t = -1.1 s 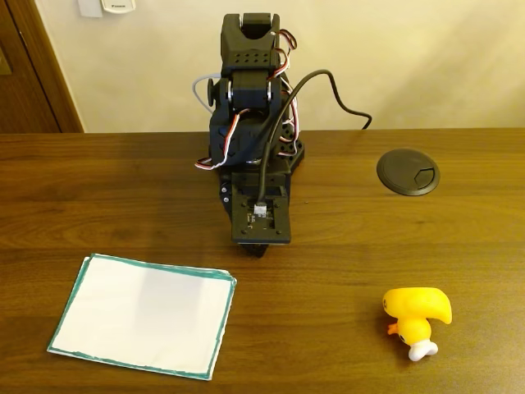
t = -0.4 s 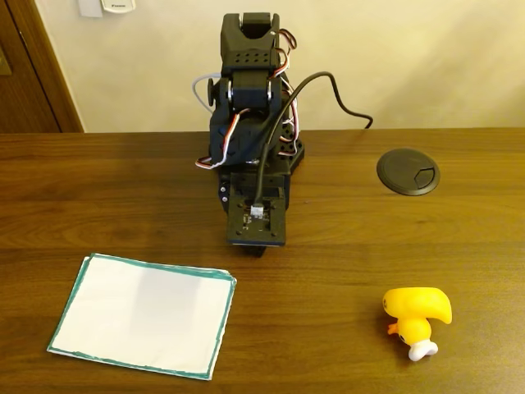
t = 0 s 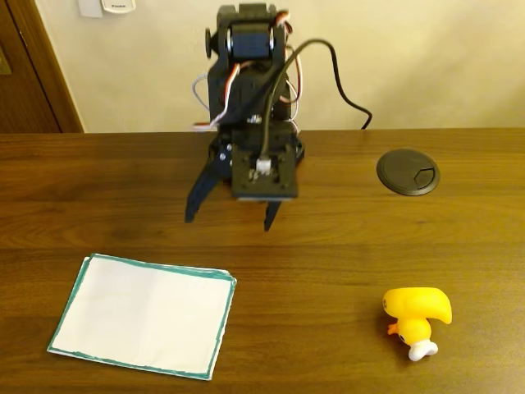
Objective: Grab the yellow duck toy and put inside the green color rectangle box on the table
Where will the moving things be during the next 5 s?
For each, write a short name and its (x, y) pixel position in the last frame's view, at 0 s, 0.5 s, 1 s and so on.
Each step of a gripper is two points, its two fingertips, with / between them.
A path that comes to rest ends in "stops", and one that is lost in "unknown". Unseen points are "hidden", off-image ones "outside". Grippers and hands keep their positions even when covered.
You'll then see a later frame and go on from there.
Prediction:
yellow duck toy: (417, 317) (417, 317) (417, 317) (417, 317) (418, 317) (409, 305) (306, 288) (165, 300) (153, 298) (146, 292) (145, 290)
gripper: (263, 230)/(204, 228) (367, 225)/(301, 256) (421, 259)/(376, 307) (436, 278)/(398, 321) (443, 290)/(412, 320) (439, 284)/(434, 289) (320, 273)/(313, 276) (178, 296)/(170, 296) (176, 293)/(141, 291) (240, 275)/(207, 277) (260, 257)/(260, 257)

